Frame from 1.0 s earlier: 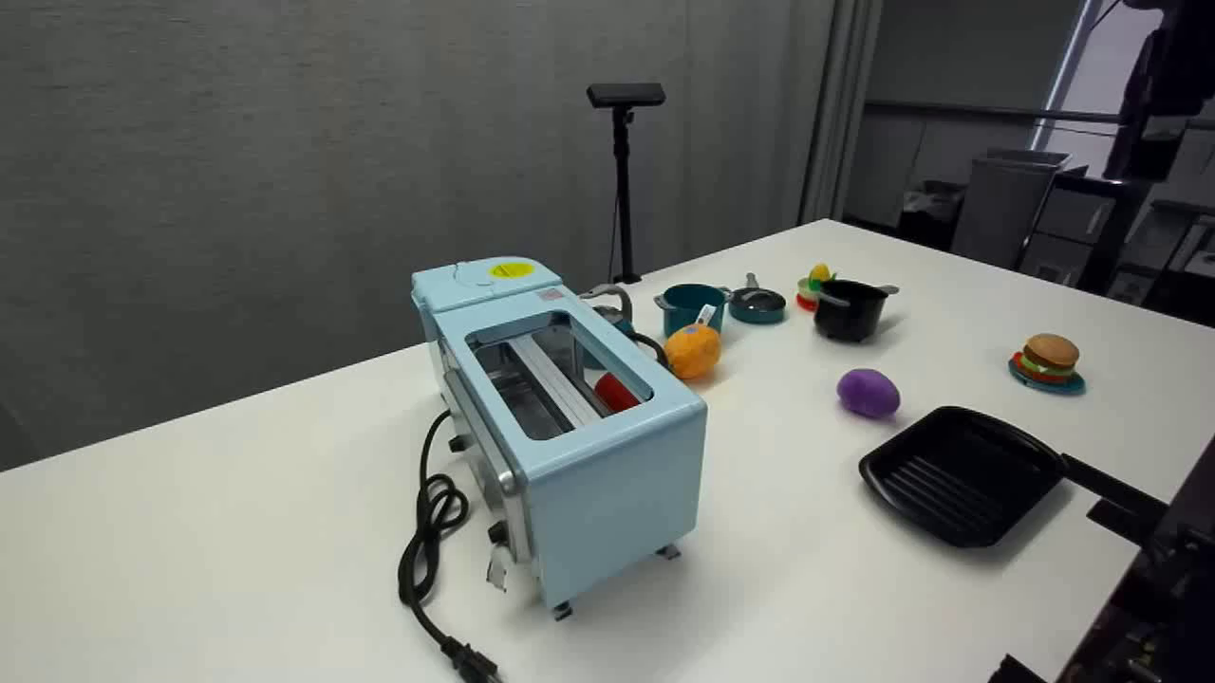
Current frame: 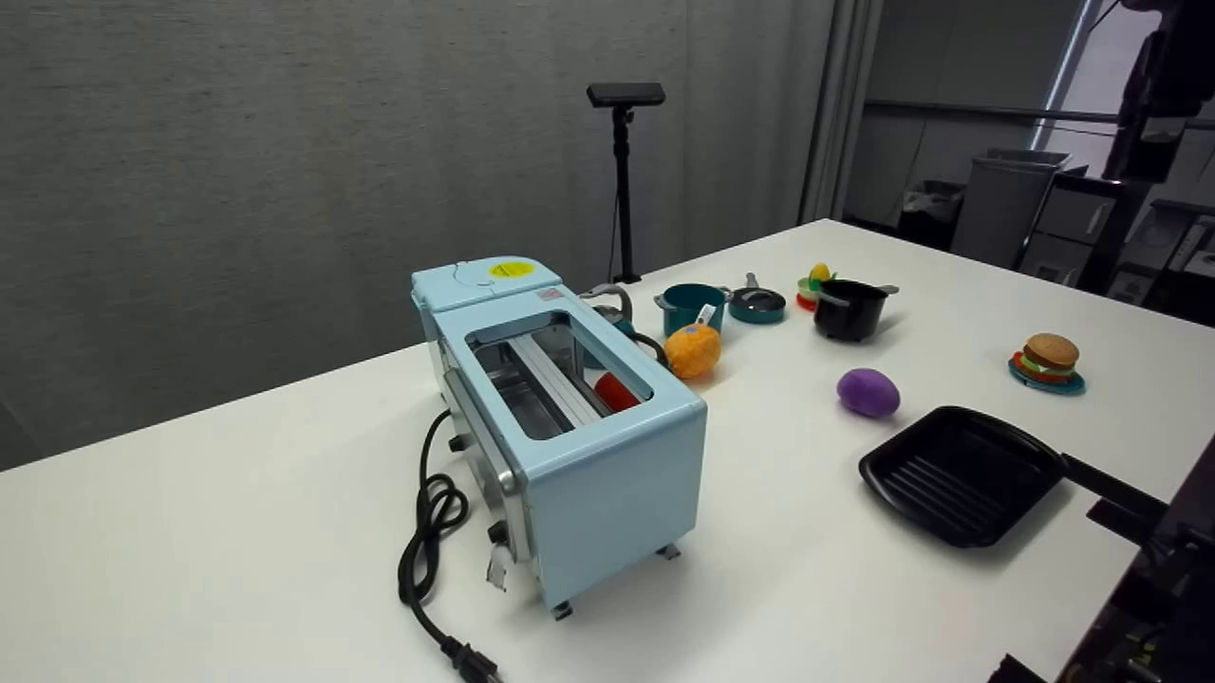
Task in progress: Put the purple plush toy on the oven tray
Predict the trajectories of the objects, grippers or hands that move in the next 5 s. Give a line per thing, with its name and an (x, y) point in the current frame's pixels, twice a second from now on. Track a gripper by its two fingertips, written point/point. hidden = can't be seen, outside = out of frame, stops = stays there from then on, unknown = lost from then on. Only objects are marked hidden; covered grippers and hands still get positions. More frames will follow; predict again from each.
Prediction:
gripper: (1124, 177)/(1139, 181) (1124, 177)/(1139, 181) (1122, 181)/(1137, 186) (1094, 205)/(1093, 214) (1046, 239)/(1026, 254) (1035, 253)/(1002, 268) (1035, 254)/(1001, 269) (1017, 265)/(982, 281) (934, 308)/(899, 329) (897, 344)/(862, 369) (880, 362)/(846, 386)

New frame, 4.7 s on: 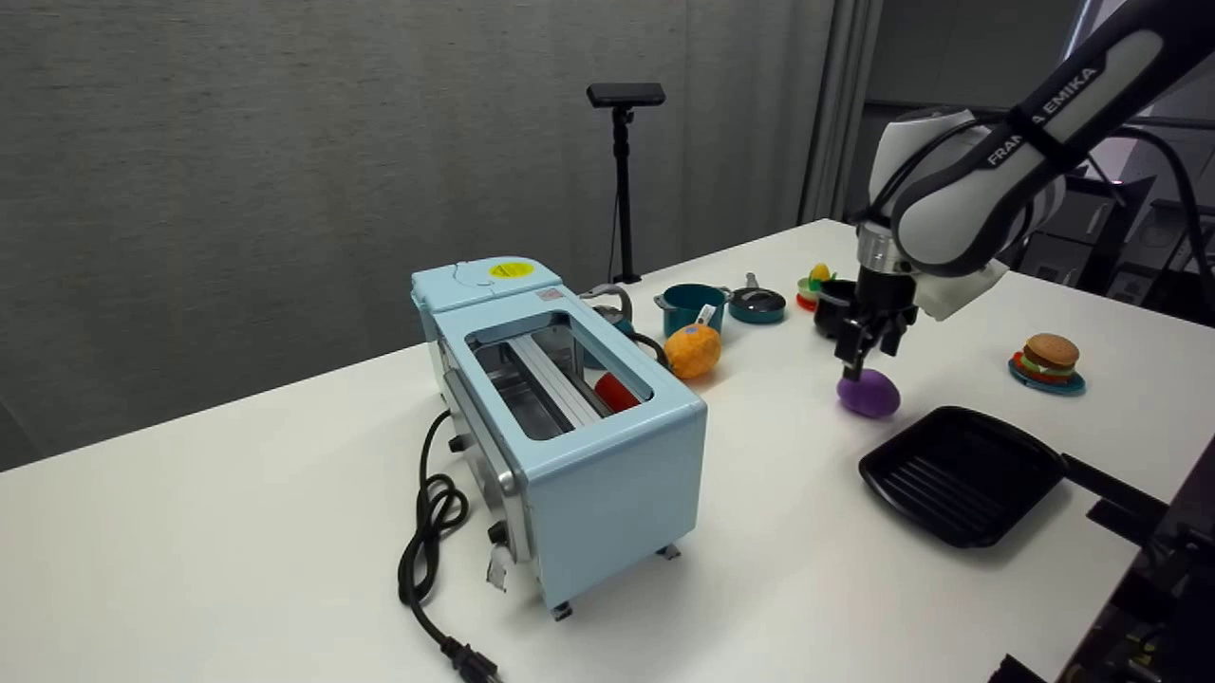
purple plush toy: (868, 393) (869, 393) (837, 376) (803, 359) (769, 364) (786, 376) (836, 382) (888, 387) (935, 410) (955, 434) (957, 490)
gripper: (887, 353)/(852, 377) (878, 369)/(845, 393) (855, 372)/(840, 382) (798, 349)/(791, 353) (763, 354)/(758, 359) (771, 371)/(770, 377) (824, 374)/(829, 380) (874, 383)/(882, 389) (919, 405)/(927, 411) (926, 402)/(959, 426) (926, 386)/(968, 416)

